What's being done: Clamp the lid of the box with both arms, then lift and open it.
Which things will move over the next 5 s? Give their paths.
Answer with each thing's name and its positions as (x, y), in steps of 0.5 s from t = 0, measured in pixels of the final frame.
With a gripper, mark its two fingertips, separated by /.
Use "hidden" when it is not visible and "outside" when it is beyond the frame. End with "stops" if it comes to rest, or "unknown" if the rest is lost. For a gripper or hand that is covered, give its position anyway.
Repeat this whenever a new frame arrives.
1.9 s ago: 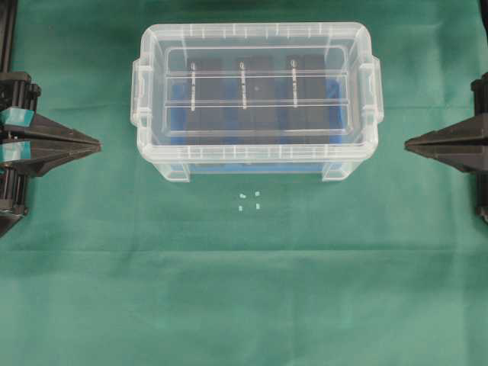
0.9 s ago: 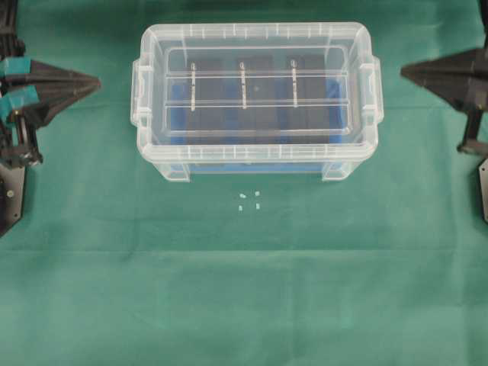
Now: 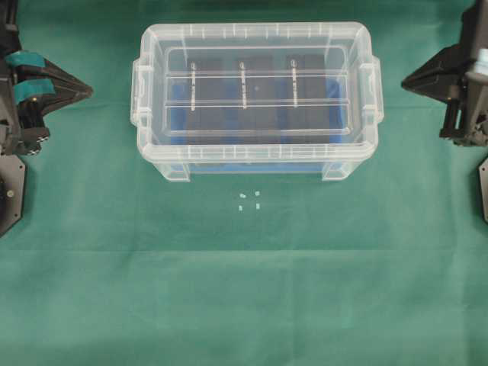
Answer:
clear plastic lid: (257, 91) (257, 91) (257, 91) (257, 91) (257, 91) (257, 90) (258, 90) (258, 89) (256, 83) (257, 75) (259, 84)
robot's left gripper: (87, 91)/(87, 92) (86, 93)/(87, 94) (98, 101)/(98, 102) (98, 104)/(98, 105) (97, 107)/(97, 108) (118, 101)/(118, 102) (134, 97)/(134, 98) (134, 97)/(134, 98) (127, 93)/(128, 94) (123, 85)/(123, 86) (122, 79)/(122, 80)
robot's right gripper: (410, 84)/(411, 81) (420, 87)/(421, 85) (406, 96)/(407, 93) (405, 92)/(406, 89) (405, 89)/(406, 87) (391, 86)/(391, 83) (380, 83)/(380, 80) (379, 82)/(379, 79) (380, 75)/(380, 72) (387, 62)/(387, 59) (390, 58)/(391, 55)

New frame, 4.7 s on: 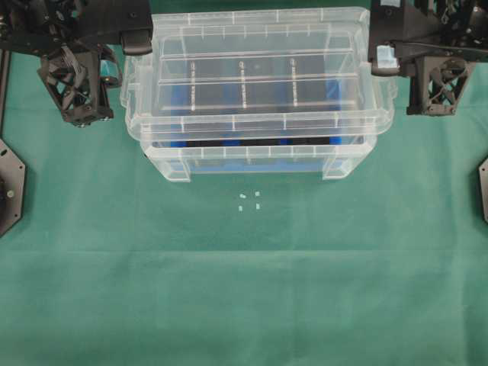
clear plastic lid: (258, 72) (260, 93) (261, 120) (261, 179) (260, 222) (259, 244) (258, 256) (256, 267) (251, 273) stops
robot's left gripper: (123, 80)/(123, 81) (121, 81)/(121, 82) (120, 131)/(120, 131) (119, 194)/(119, 194) (122, 233)/(122, 234) (117, 254)/(117, 255) (125, 261)/(125, 262) (137, 276)/(137, 277) (140, 275)/(140, 276) (141, 275)/(141, 276) (134, 276)/(134, 277)
robot's right gripper: (389, 60)/(390, 57) (390, 57)/(391, 54) (391, 97)/(391, 94) (386, 159)/(386, 156) (390, 200)/(390, 197) (386, 222)/(386, 219) (382, 229)/(382, 226) (369, 245)/(369, 242) (356, 260)/(356, 258) (354, 262)/(354, 259) (366, 260)/(366, 258)

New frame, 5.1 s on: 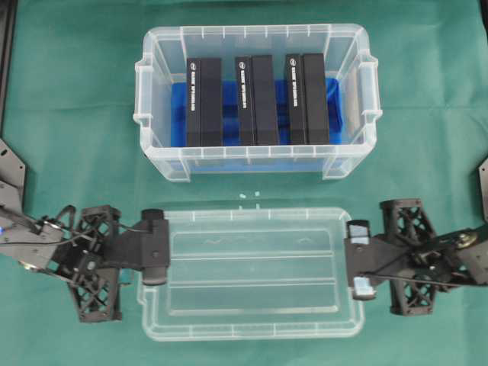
robot's left gripper: (131, 275)/(131, 276) (114, 274)/(114, 275) (124, 284)/(124, 285) (122, 291)/(122, 292) (132, 293)/(132, 294) (158, 288)/(158, 289) (173, 200)/(173, 201) (136, 130)/(136, 131) (135, 104)/(135, 105) (125, 104)/(125, 105) (97, 114)/(97, 115)
robot's right gripper: (370, 260)/(370, 257) (385, 258)/(385, 256) (383, 259)/(383, 256) (393, 253)/(394, 250) (387, 253)/(387, 250) (383, 229)/(384, 226) (391, 145)/(392, 142) (407, 66)/(408, 62) (428, 40)/(430, 36) (428, 43)/(429, 40) (430, 59)/(431, 56)

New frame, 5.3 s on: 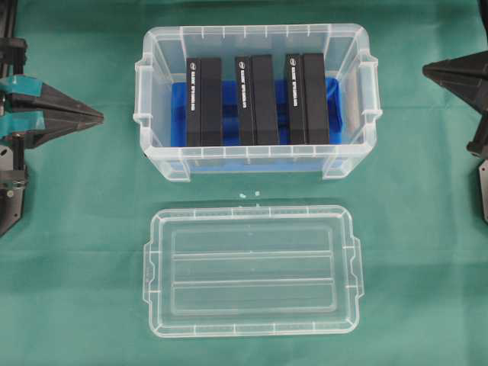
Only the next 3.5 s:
robot's right gripper: (431, 72)/(432, 69) (430, 77)/(432, 74) (430, 77)/(431, 74) (428, 84)/(429, 81) (426, 88)/(427, 85) stops

